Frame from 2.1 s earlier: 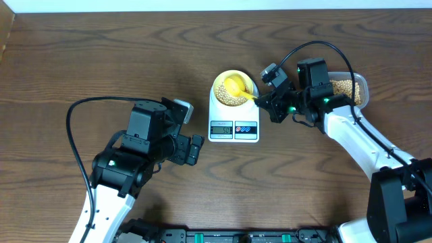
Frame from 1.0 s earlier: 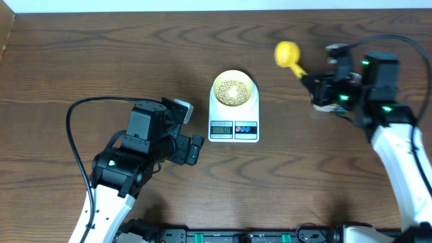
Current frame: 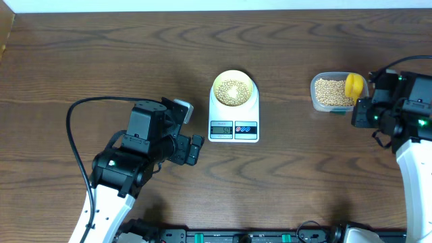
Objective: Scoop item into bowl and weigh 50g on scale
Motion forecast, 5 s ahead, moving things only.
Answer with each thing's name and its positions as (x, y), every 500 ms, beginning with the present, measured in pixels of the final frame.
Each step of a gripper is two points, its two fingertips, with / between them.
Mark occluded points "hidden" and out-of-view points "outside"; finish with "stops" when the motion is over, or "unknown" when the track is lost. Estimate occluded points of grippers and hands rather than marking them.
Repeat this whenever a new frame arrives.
yellow measuring scoop: (354, 88) (342, 94) stops
robot's right gripper: (358, 105)/(358, 105) (338, 108)/(354, 109) (345, 113)/(382, 120) (342, 127)/(380, 138) (340, 152)/(377, 164) (341, 139)/(383, 142) (326, 142)/(367, 136) (317, 138)/(358, 130) (311, 139)/(350, 130) (316, 138)/(354, 133) (321, 137)/(360, 133)

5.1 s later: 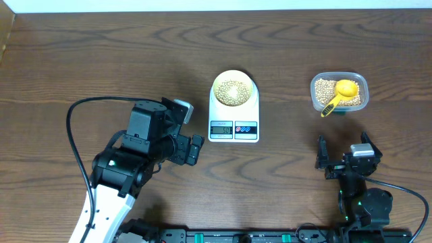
robot's left gripper: (172, 129)/(203, 141) (172, 129)/(203, 141) (172, 129)/(203, 141) (172, 129)/(203, 141) (172, 129)/(203, 141) (172, 129)/(203, 141) (172, 129)/(203, 141) (172, 129)/(203, 141) (171, 126)/(201, 137) (150, 118)/(184, 126) (113, 126)/(150, 124)

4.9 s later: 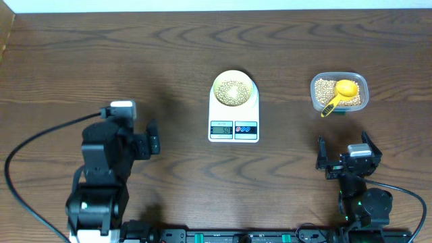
robot's left gripper: (116, 123)/(152, 122) (112, 137)/(149, 135) (117, 141)/(152, 139) (119, 144)/(153, 141) (121, 139)/(154, 136) (117, 134)/(152, 132) (110, 135)/(145, 130) (113, 141)/(146, 135) stops

